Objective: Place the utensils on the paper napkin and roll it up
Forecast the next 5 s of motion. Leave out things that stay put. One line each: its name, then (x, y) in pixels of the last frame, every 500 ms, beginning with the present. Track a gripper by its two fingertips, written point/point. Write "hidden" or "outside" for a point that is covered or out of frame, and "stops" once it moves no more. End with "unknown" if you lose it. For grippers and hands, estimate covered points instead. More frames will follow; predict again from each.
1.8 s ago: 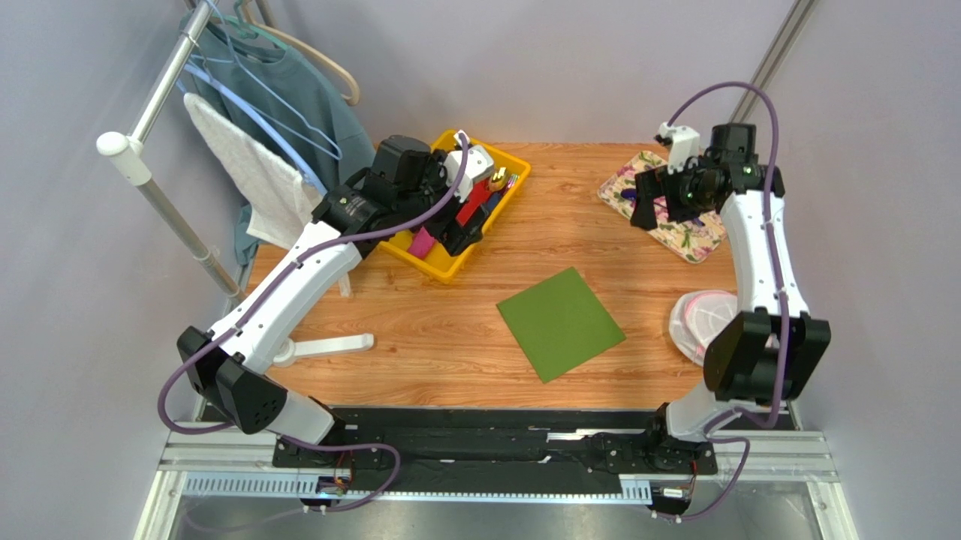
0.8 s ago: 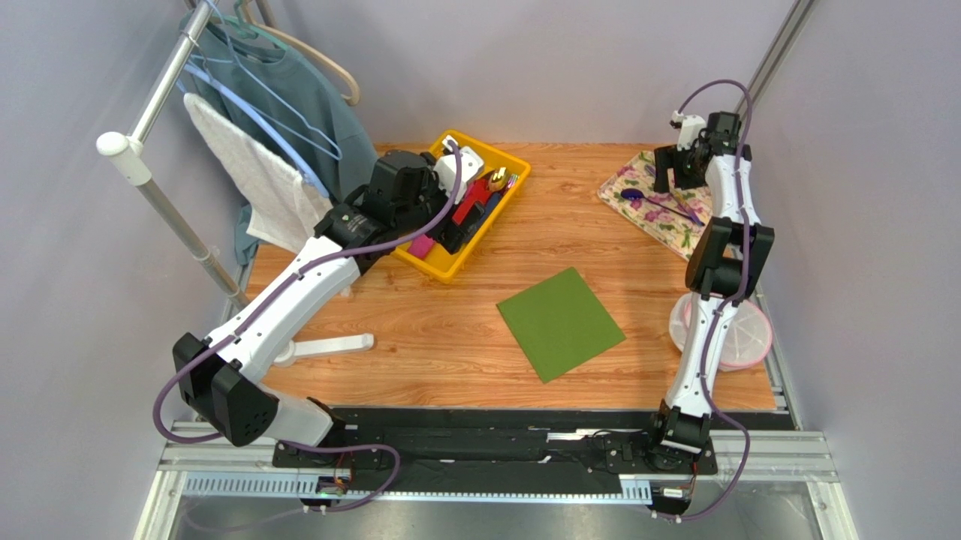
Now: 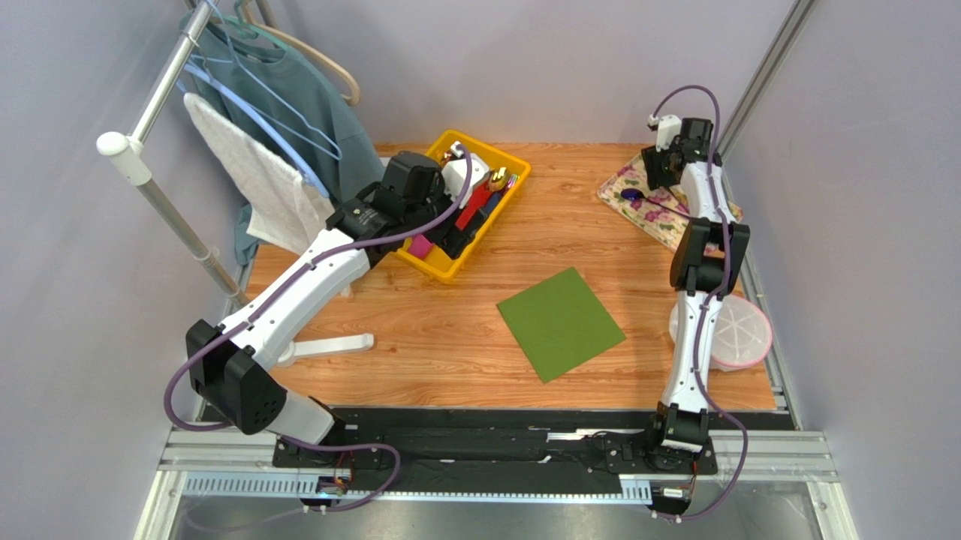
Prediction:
iridescent purple knife: hidden hidden (661, 204) (659, 206) (659, 208) (664, 201) (633, 205) (587, 239) (546, 305) (542, 310) (548, 281)
robot's left gripper: (443, 208)/(473, 238) (439, 207)/(470, 237) (437, 209)/(468, 238) (438, 207)/(469, 236) (437, 203)/(469, 232) (443, 187)/(478, 215) (461, 195)/(487, 231) (489, 219)/(489, 268) (514, 257)/(503, 296) (515, 282)/(506, 303) (510, 297)/(510, 297)
robot's right gripper: (653, 184)/(671, 179) (660, 191)/(676, 191) (656, 200)/(664, 200) (651, 202)/(665, 199) (658, 200)/(659, 200) (663, 194)/(663, 194) (655, 171)/(656, 171) (574, 238)/(575, 238) (530, 295)/(530, 295) (520, 298)/(520, 298) (536, 240)/(551, 232)

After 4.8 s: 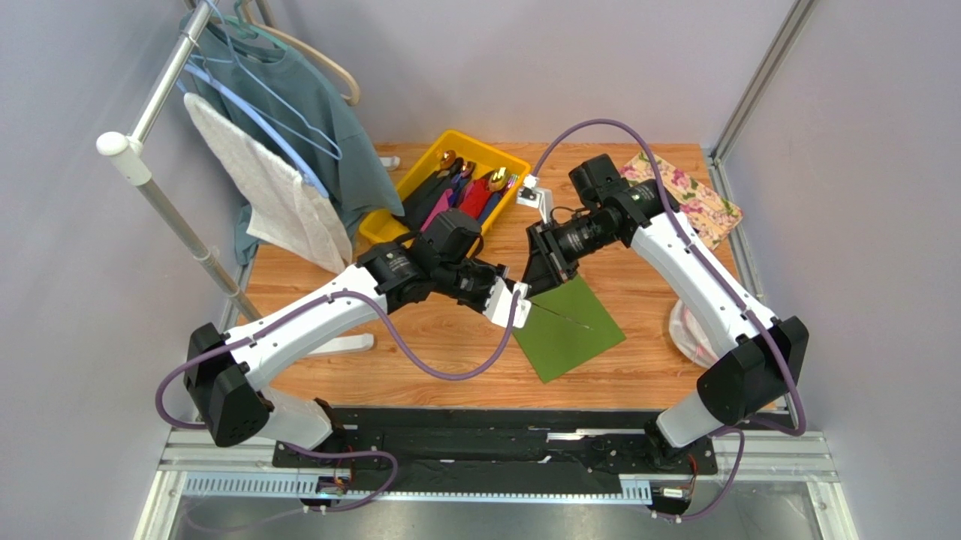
iridescent purple knife: (547, 310) (550, 233) (508, 184) (513, 191) (516, 197) (517, 198) (524, 209) (558, 255) (571, 313) (553, 308) (548, 285)
green paper napkin: (560, 324) (560, 324) (560, 324) (560, 324) (560, 324) (560, 324) (560, 324) (560, 324) (560, 324) (550, 315) (544, 308)
robot's left gripper: (511, 295)/(511, 295) (515, 265)/(515, 265) (508, 225)/(508, 225) (525, 228)/(525, 228) (527, 234)/(527, 234) (528, 235)/(528, 235) (527, 236)/(531, 235) (466, 235)/(502, 241) (450, 242)/(485, 259) stops
robot's right gripper: (520, 295)/(522, 293) (573, 186)/(597, 181) (577, 181)/(601, 191) (529, 191)/(552, 200) (513, 190)/(531, 196) (515, 192)/(523, 195) (517, 195)/(518, 195) (557, 242)/(560, 243) (567, 303)/(571, 303) (551, 300)/(554, 300) (546, 282)/(549, 282)

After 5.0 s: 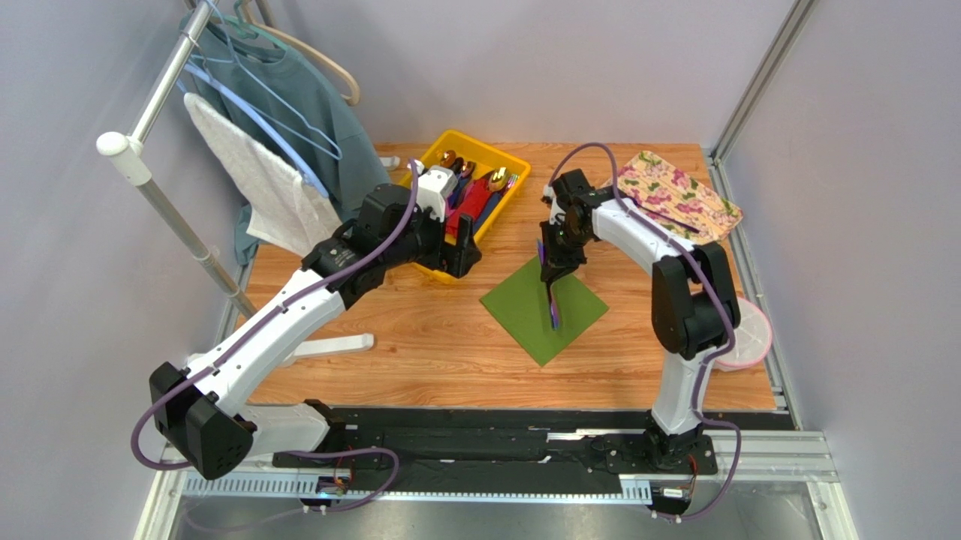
robot's left gripper: (443, 240)/(479, 255) (442, 239)/(478, 254) (442, 240)/(478, 253) (441, 238)/(477, 251) (441, 238)/(477, 251) (441, 238)/(477, 251) (440, 238)/(476, 250) (442, 233)/(478, 245) (480, 258)/(484, 260) (503, 292)/(503, 292) (511, 290)/(511, 290)
robot's right gripper: (546, 279)/(549, 279) (551, 271)/(554, 271) (550, 279)/(553, 279) (548, 279)/(551, 279) (546, 280)/(549, 280) (548, 281)/(551, 281) (545, 281)/(555, 282) (537, 264)/(556, 266) (550, 245)/(559, 246) (535, 267)/(536, 267) (535, 271)/(536, 271)

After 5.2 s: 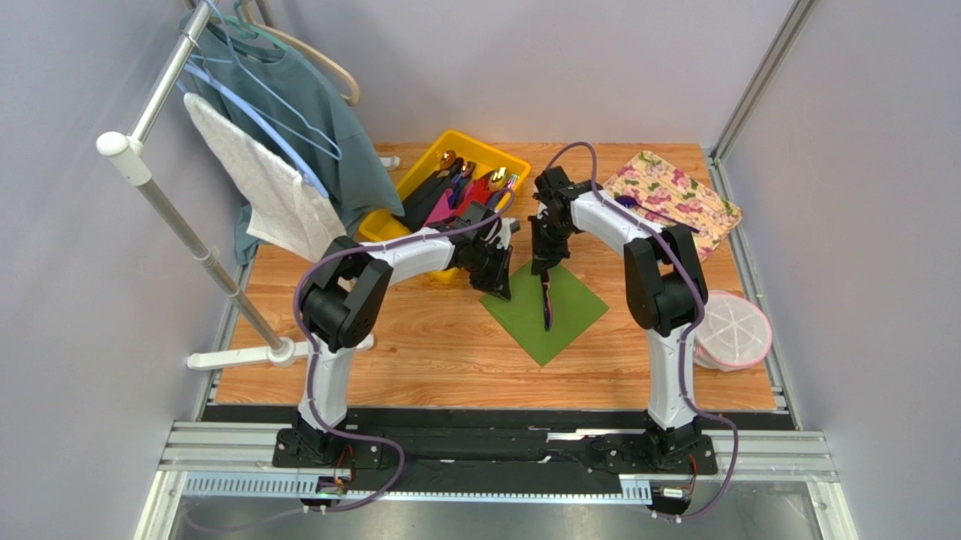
dark purple spoon: (658, 214) (658, 214) (658, 214) (658, 214) (658, 214) (658, 214) (658, 214) (658, 214) (668, 183) (634, 156) (544, 183)
robot's left gripper: (509, 298)/(509, 298) (507, 300)/(507, 300) (507, 299)/(507, 299) (514, 280)/(514, 280) (498, 238)/(522, 249) (499, 256)/(515, 275) (502, 260)/(517, 278) (501, 259)/(516, 277) (478, 234)/(502, 252) (458, 210)/(483, 235) (492, 214)/(501, 218)
robot's right gripper: (535, 272)/(536, 272) (539, 274)/(540, 274) (541, 274)/(542, 274) (529, 230)/(546, 232) (626, 191)/(662, 195) (656, 214)/(682, 209) (653, 215)/(676, 210) (655, 211)/(656, 211) (671, 195)/(671, 195) (646, 137)/(646, 137) (515, 188)/(515, 188)

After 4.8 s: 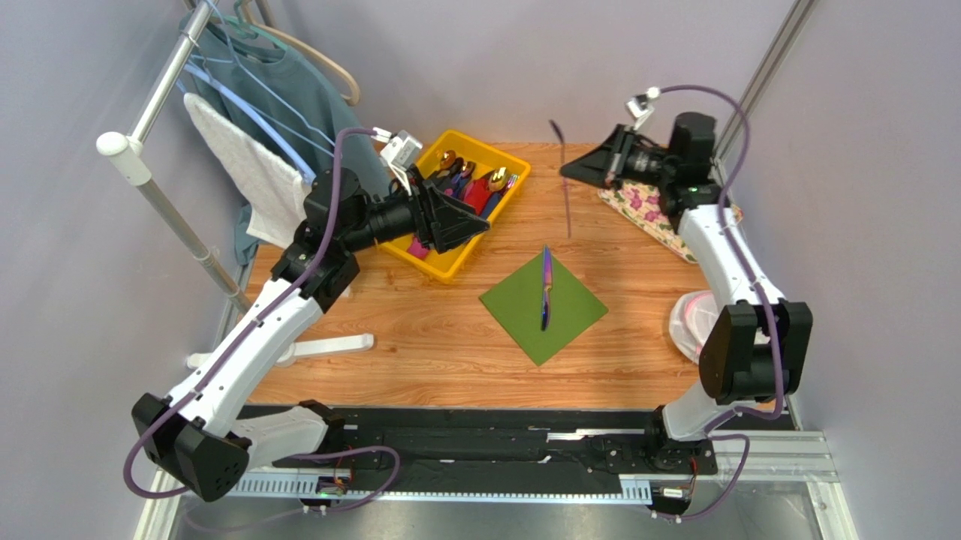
dark purple spoon: (563, 175) (513, 195) (502, 199) (502, 203) (509, 236) (534, 274) (536, 279) stops
robot's left gripper: (476, 211)/(489, 223) (499, 217)/(505, 217) (506, 213)/(508, 212) (508, 210)/(508, 210) (511, 244)/(511, 244) (536, 284)/(536, 284) (537, 288)/(537, 288) (541, 291)/(541, 291) (542, 292)/(542, 292) (539, 291)/(544, 291) (524, 248)/(557, 249)
robot's right gripper: (562, 168)/(562, 168) (503, 191)/(503, 191) (498, 193)/(498, 193) (498, 192)/(498, 193) (553, 194)/(572, 206) (582, 232)/(617, 236) (585, 234)/(622, 237) (585, 235)/(621, 238) (584, 235)/(620, 238) (583, 235)/(619, 239) (592, 209)/(631, 208)

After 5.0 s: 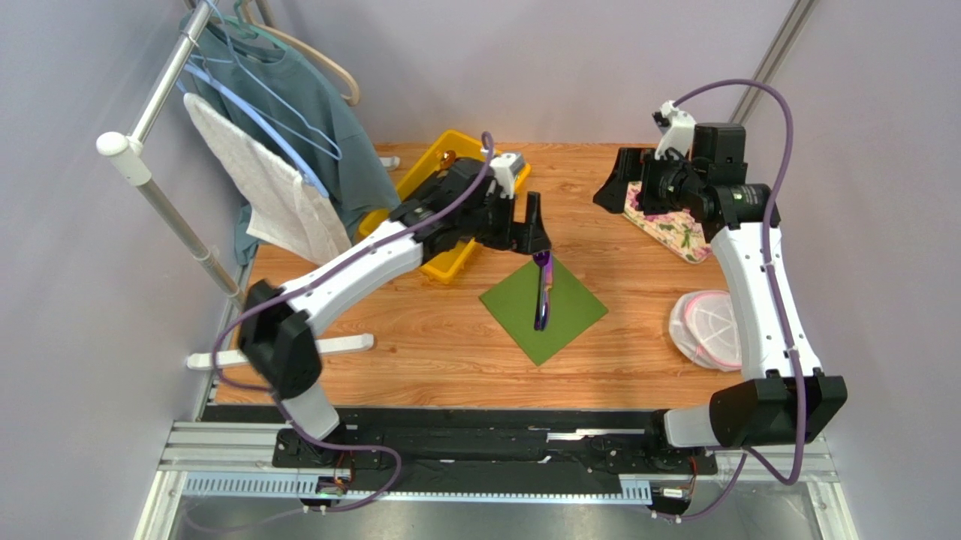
robot's left gripper: (516, 239)/(549, 245) (487, 275)/(498, 317) (518, 337)/(516, 360) (534, 352)/(531, 364) (541, 357)/(536, 368) (541, 363)/(538, 371) (540, 368)/(540, 368) (543, 365)/(543, 365) (547, 335)/(547, 335) (544, 318)/(544, 318) (544, 310)/(544, 310)
robot's right gripper: (597, 199)/(636, 198) (579, 233)/(610, 228) (562, 276)/(583, 282) (562, 279)/(580, 284) (564, 281)/(582, 285) (566, 280)/(583, 284) (566, 279)/(583, 283) (566, 279)/(582, 284) (566, 287)/(581, 291) (567, 306)/(571, 308) (563, 315)/(563, 315)

